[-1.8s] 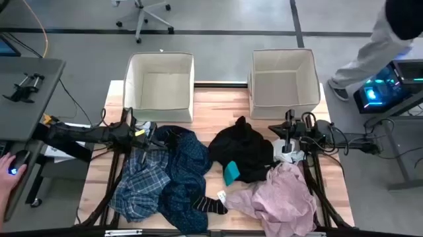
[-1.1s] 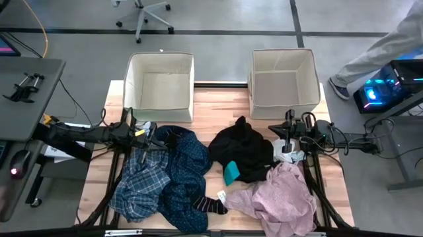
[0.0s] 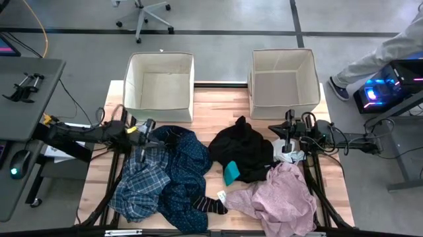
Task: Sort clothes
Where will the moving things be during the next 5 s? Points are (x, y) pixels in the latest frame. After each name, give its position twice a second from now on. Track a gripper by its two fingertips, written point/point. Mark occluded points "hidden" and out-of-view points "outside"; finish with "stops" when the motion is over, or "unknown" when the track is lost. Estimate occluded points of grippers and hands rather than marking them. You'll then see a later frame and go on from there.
black striped sock: (170, 140) (170, 140) (170, 140) hidden hidden (172, 130) (165, 91) (152, 71) (156, 101) stops
robot's left gripper: (165, 145)/(165, 145) (155, 128)/(155, 128) (190, 139)/(190, 139) (168, 143)/(169, 143) (168, 142)/(171, 147) (175, 139)/(175, 139) (158, 77)/(158, 77) (147, 57)/(153, 61) (193, 146)/(190, 153) (195, 194)/(191, 199) (197, 197)/(196, 198)

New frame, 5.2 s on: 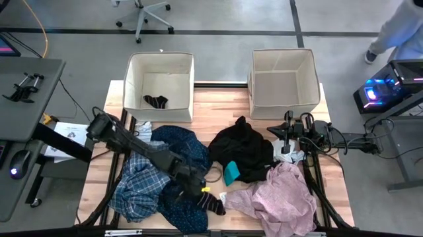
black striped sock with tag: (210, 203) (194, 114) (158, 101) hidden (149, 101) stops
teal sock: (231, 172) (231, 172) (231, 172) (231, 172) (231, 172) (231, 172) (231, 172) (230, 172) (230, 172) (230, 161) (241, 126)
robot's left gripper: (198, 193)/(198, 194) (181, 106)/(181, 106) (142, 73)/(145, 76) (167, 97)/(171, 102) (196, 136)/(197, 142) (199, 147)/(200, 153) (199, 144)/(200, 150) stops
robot's right gripper: (267, 129)/(267, 129) (267, 129)/(267, 129) (267, 129)/(267, 129) (267, 129)/(267, 129) (267, 129)/(267, 129) (274, 121)/(274, 121) (268, 130)/(268, 130) (239, 158)/(239, 158) (235, 175)/(233, 168) (231, 167)/(231, 166) (246, 118)/(246, 117)

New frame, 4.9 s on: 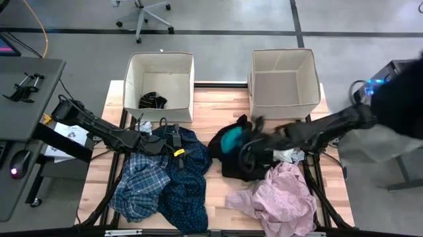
teal sock: (231, 139) (278, 76) (275, 95) stops
robot's right gripper: (238, 135)/(238, 135) (285, 79)/(285, 79) (283, 82)/(290, 79) (251, 108)/(255, 101) (262, 165)/(263, 158) (286, 153)/(291, 149) (279, 152)/(282, 150) (281, 149)/(281, 149) (270, 139)/(270, 139) (281, 152)/(286, 150) (282, 146)/(287, 143)

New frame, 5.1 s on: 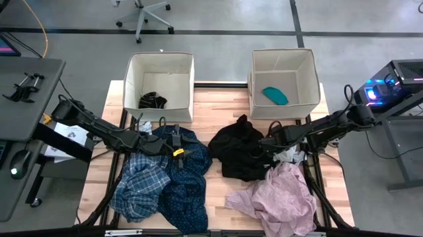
white cloth: (284, 149) (282, 150) (262, 140) (241, 143) (221, 150) (201, 157) (201, 157) (201, 158) (196, 134) (190, 109) (170, 96)
robot's left gripper: (199, 144)/(200, 150) (199, 144)/(200, 150) (199, 144)/(200, 150) (200, 146)/(200, 153) (179, 148)/(179, 156) (188, 156)/(187, 163) (199, 145)/(200, 157) (205, 150)/(205, 160) (207, 156)/(207, 156) (191, 99)/(191, 100) (159, 59)/(160, 59)
robot's right gripper: (280, 147)/(285, 144) (275, 143)/(276, 143) (259, 129)/(259, 129) (229, 138)/(229, 138) (214, 154)/(214, 154) (203, 153)/(203, 153) (205, 153)/(205, 153) (205, 155)/(205, 155) (215, 150)/(216, 144) (227, 140)/(229, 135) (227, 141)/(229, 136)

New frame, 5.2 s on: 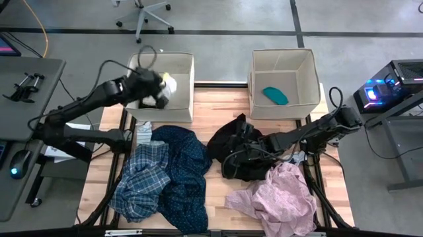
black striped sock: (156, 101) (156, 101) (158, 107) hidden hidden hidden hidden hidden hidden hidden (157, 110)
black striped sock with tag: (149, 101) (149, 103) (151, 109) hidden hidden (153, 111) hidden hidden hidden hidden (153, 111)
white cloth: (162, 90) (169, 118) (174, 124) (182, 104) (193, 104) (200, 115) (204, 118) (246, 83) (274, 74) (274, 90) (272, 96)
cream fabric bin: (159, 87) (158, 93) (161, 99) (164, 98) stops
robot's left gripper: (163, 85)/(163, 85) (172, 122)/(172, 123) (175, 127)/(175, 127) (171, 90)/(171, 90) (189, 104)/(189, 104) (201, 114)/(201, 114) (199, 116)/(200, 121) (180, 107)/(184, 114) (179, 109)/(183, 116) (175, 114)/(178, 121) (172, 119)/(174, 127)
robot's right gripper: (227, 142)/(229, 137) (226, 142)/(228, 137) (225, 142)/(227, 137) (219, 135)/(220, 131) (201, 133)/(202, 120) (201, 123)/(203, 110) (202, 124)/(202, 123) (260, 69)/(260, 69) (288, 71)/(291, 69) (282, 77)/(286, 74) (275, 86)/(279, 82)

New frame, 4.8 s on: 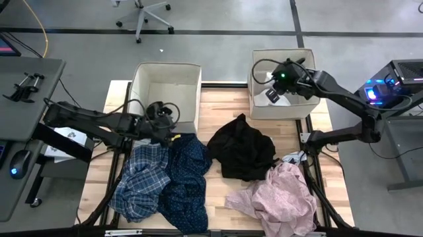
black garment: (242, 151) (242, 151) (242, 151) (241, 151) (239, 151) (233, 152) (231, 153) (229, 150) (226, 147) (227, 142) (225, 143)
cream fabric bin: (166, 97) (166, 97) (166, 97) (166, 97) (166, 97) (166, 97) (163, 103) (158, 101) (153, 97) stops
robot's left gripper: (172, 119)/(175, 126) (172, 119)/(175, 127) (175, 119)/(178, 126) (182, 120)/(185, 128) (185, 128)/(187, 137) (182, 127)/(183, 135) (174, 135)/(175, 141) (174, 145)/(174, 148) (173, 120)/(174, 123) (185, 112)/(187, 124) (213, 132)/(213, 144)
robot's right gripper: (276, 84)/(279, 80) (277, 88)/(284, 82) (260, 104)/(266, 96) (247, 150)/(247, 140) (247, 158)/(249, 150) (240, 157)/(241, 154) (238, 156)/(238, 154) (237, 156)/(238, 153) (235, 149)/(235, 146) (228, 125)/(228, 124) (224, 140)/(224, 139)

